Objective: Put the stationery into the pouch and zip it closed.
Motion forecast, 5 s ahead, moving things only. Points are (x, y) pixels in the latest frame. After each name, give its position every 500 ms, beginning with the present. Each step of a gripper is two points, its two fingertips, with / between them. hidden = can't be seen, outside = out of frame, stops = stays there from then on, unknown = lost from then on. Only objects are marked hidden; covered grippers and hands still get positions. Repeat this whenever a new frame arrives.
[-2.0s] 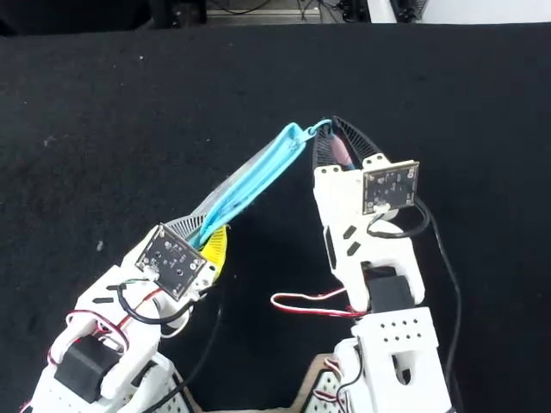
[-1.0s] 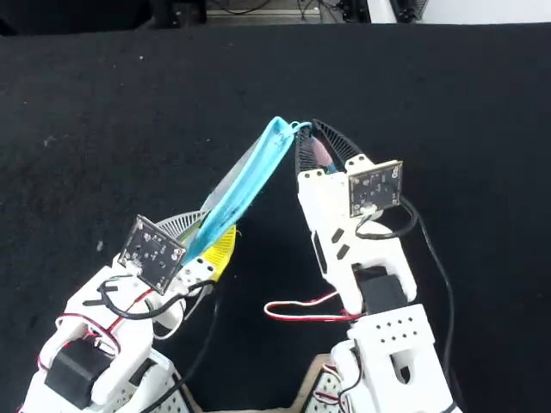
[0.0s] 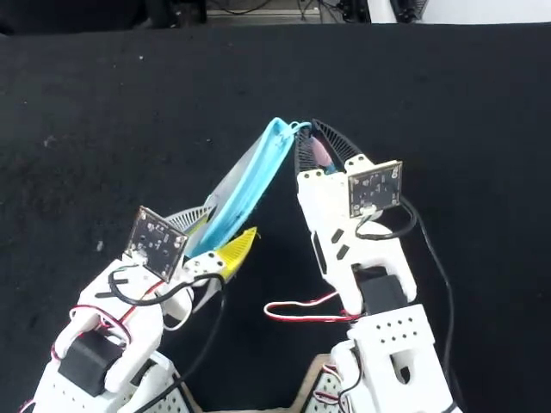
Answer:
translucent pouch with blue zipper: (233, 189) (231, 191) (232, 187) (233, 187) (235, 191) (232, 194) (232, 194) (232, 195) (231, 195) (227, 192) (198, 173)
left gripper: (257, 227)/(216, 206) (252, 225)/(211, 203) (234, 205)/(207, 200) (225, 206)/(211, 202) (226, 207)/(213, 205) (224, 212)/(212, 209) (224, 214)/(211, 211) (222, 216)/(209, 212) (220, 217)/(208, 213) (218, 216)/(206, 213) (192, 194)/(176, 194)
right gripper: (305, 124)/(313, 120) (305, 125)/(313, 120) (302, 125)/(311, 120) (301, 125)/(310, 120) (310, 121)/(319, 116) (308, 121)/(317, 116) (308, 121)/(317, 116) (306, 125)/(324, 115) (304, 127)/(337, 112) (289, 163)/(318, 146) (269, 176)/(295, 157)

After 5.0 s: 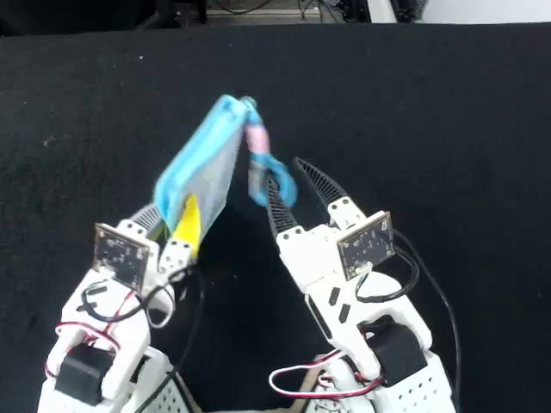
translucent pouch with blue zipper: (198, 173) (175, 175) (151, 177) (132, 175) (128, 172) (188, 172) (201, 169) (209, 159) (213, 153) (221, 156) (231, 162)
left gripper: (192, 194)/(176, 194) (163, 185)/(149, 187) (135, 176)/(122, 180) (119, 172)/(107, 176) (124, 170)/(112, 174) (186, 180)/(171, 177) (205, 178)/(189, 171) (210, 170)/(196, 163) (214, 166)/(203, 160) (228, 167)/(216, 160) (244, 165)/(232, 159)
right gripper: (269, 176)/(295, 157) (261, 177)/(296, 156) (252, 179)/(297, 155) (249, 180)/(297, 154) (249, 180)/(297, 154) (249, 180)/(296, 153) (249, 179)/(291, 149) (249, 179)/(293, 151) (257, 179)/(296, 154) (267, 174)/(301, 152) (276, 167)/(308, 149)

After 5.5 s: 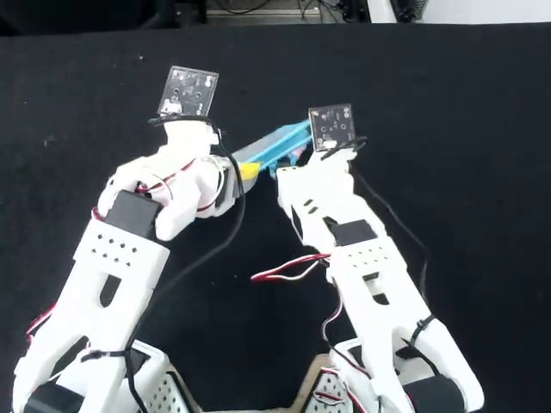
translucent pouch with blue zipper: (241, 167) (237, 170) (233, 173) (232, 176) (232, 176) (238, 183) (238, 186) (238, 186) (251, 163) (261, 153) (263, 151)
pink and white eraser: hidden hidden hidden hidden hidden (181, 208) (185, 213) (186, 213) (196, 175) (204, 156) (206, 153)
green and white glue stick: hidden hidden hidden hidden hidden (195, 201) (203, 211) (205, 210) (213, 177) (219, 159) (220, 157)
light blue pen: hidden hidden hidden hidden hidden (227, 170) (232, 175) (232, 175) (249, 149) (260, 139) (262, 138)
white pen: hidden hidden hidden hidden (199, 183) (212, 197) (232, 209) (232, 209) (238, 182) (244, 168) (244, 167)
green highlighter: hidden hidden hidden hidden hidden (224, 191) (246, 200) (246, 200) (253, 176) (258, 165) (259, 163)
left gripper: (260, 163)/(247, 157) (228, 158)/(211, 153) (196, 153)/(175, 149) (178, 171)/(158, 165) (171, 197)/(154, 190) (171, 205)/(154, 197) (164, 224)/(147, 216) (164, 216)/(152, 211) (169, 171)/(159, 166) (173, 152)/(164, 147) (152, 173)/(143, 168)
right gripper: (285, 159)/(316, 145) (285, 160)/(316, 145) (284, 160)/(316, 145) (281, 161)/(313, 147) (272, 164)/(304, 148) (274, 159)/(308, 146) (287, 154)/(322, 143) (287, 154)/(322, 143) (287, 157)/(323, 145) (287, 157)/(323, 145) (291, 159)/(315, 152)

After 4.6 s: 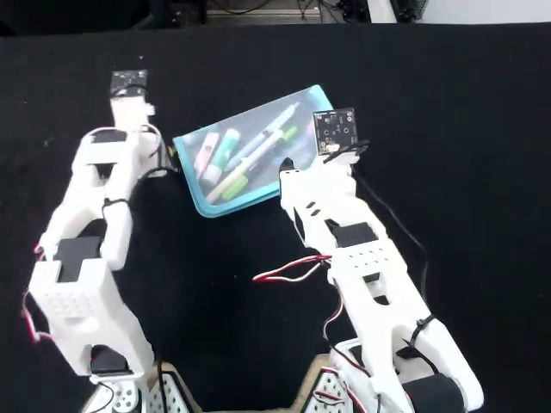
left gripper: (174, 151)/(164, 145) (147, 179)/(138, 174) (124, 206)/(115, 201) (116, 224)/(107, 219) (117, 228)/(109, 223) (119, 230)/(110, 225) (120, 231)/(111, 226) (118, 240)/(109, 236) (116, 243)/(108, 239) (114, 246)/(106, 242) (114, 241)/(106, 239)
right gripper: (287, 157)/(323, 145) (292, 159)/(313, 153) (296, 160)/(306, 159) (296, 160)/(306, 159) (299, 164)/(308, 163) (311, 184)/(320, 182) (313, 187)/(324, 186) (313, 187)/(324, 186) (316, 189)/(326, 188) (319, 191)/(328, 190) (320, 194)/(329, 193)

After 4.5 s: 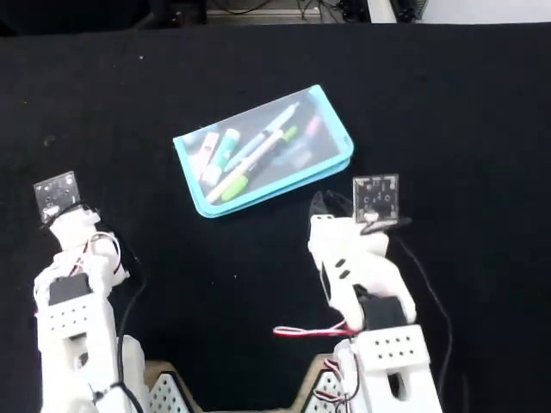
left gripper: (114, 246)/(106, 242) (114, 241)/(106, 239) (114, 237)/(106, 237) (121, 239)/(113, 239) (132, 252)/(123, 250) (138, 274)/(129, 272) (138, 274)/(129, 272) (151, 277)/(142, 274) stops
right gripper: (319, 191)/(328, 190) (320, 194)/(329, 193) (321, 197)/(330, 196) (323, 203)/(333, 201) (334, 222)/(343, 221) (335, 275)/(343, 274) stops

